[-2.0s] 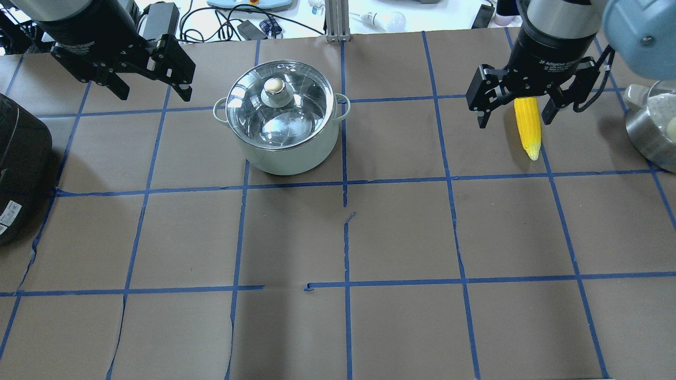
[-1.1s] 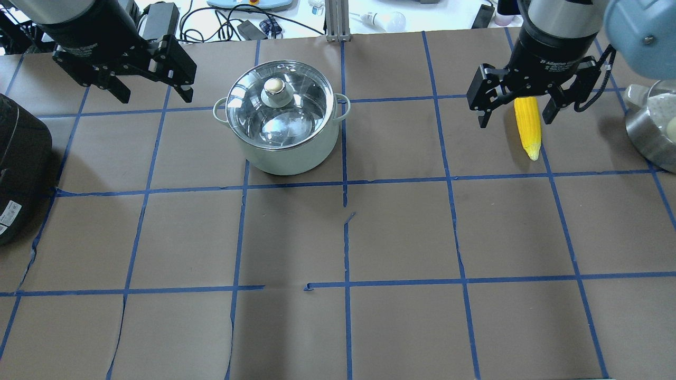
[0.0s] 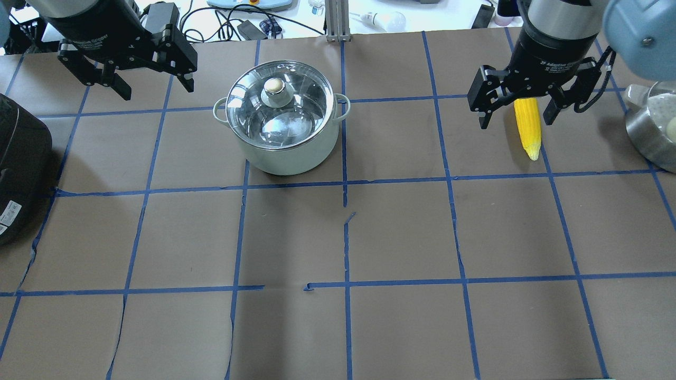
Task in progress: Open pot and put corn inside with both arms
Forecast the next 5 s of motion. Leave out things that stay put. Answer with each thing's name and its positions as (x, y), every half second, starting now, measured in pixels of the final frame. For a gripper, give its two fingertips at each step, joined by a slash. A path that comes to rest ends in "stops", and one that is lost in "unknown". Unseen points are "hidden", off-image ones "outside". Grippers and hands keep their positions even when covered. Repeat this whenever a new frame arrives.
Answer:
glass pot lid: (281, 105) (281, 105) (281, 105) (281, 105) (281, 105) (281, 105) (281, 105) (280, 103) (278, 100) (233, 104) (169, 110)
robot's left gripper: (133, 96)/(190, 88) (140, 96)/(194, 88) (158, 82)/(210, 74) (220, 75)/(265, 69) (245, 82)/(286, 76) (257, 84)/(297, 79) (257, 93)/(296, 89) (264, 93)/(291, 90) (266, 90)/(287, 87) (232, 74)/(254, 70) (152, 81)/(175, 79)
robot's right gripper: (484, 125)/(543, 121) (486, 125)/(545, 122) (484, 123)/(543, 119) (483, 126)/(541, 123) (486, 127)/(544, 124) (496, 120)/(550, 119) (524, 114)/(574, 117) (525, 115)/(571, 118) (528, 113)/(570, 118) (518, 117)/(556, 122) (513, 127)/(549, 132)

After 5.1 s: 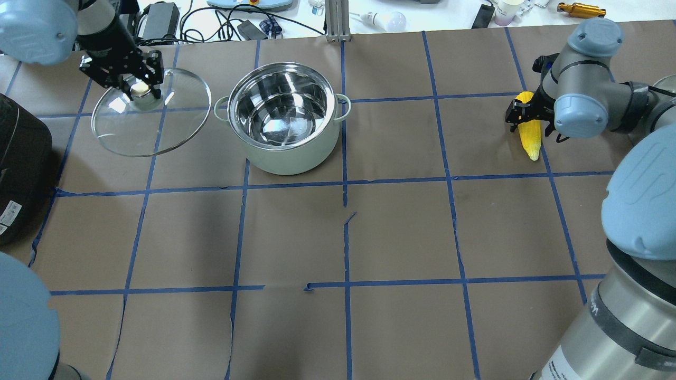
glass pot lid: (151, 112) (117, 160) (126, 178) (135, 185) (134, 187) (136, 189) (142, 191) stops
yellow corn cob: (528, 125) (533, 108) (496, 76) (391, 61) (299, 90) (281, 100) (289, 114) stops
robot's left gripper: (134, 97)/(158, 95) (101, 148)/(122, 146) (112, 170)/(132, 168) (120, 176)/(139, 174) (120, 178)/(139, 176) (120, 180)/(140, 178) (117, 181)/(143, 178) (103, 170)/(141, 166) (111, 110)/(157, 105) (146, 62)/(200, 61) (169, 95)/(222, 96)
robot's right gripper: (514, 128)/(548, 132) (527, 114)/(544, 115) (495, 75)/(512, 76) (378, 61)/(393, 61) (299, 87)/(314, 88) (277, 94)/(291, 95) (266, 91)/(303, 90) (284, 74)/(325, 71) (372, 83)/(417, 81) (435, 107)/(485, 106) (459, 108)/(514, 109)

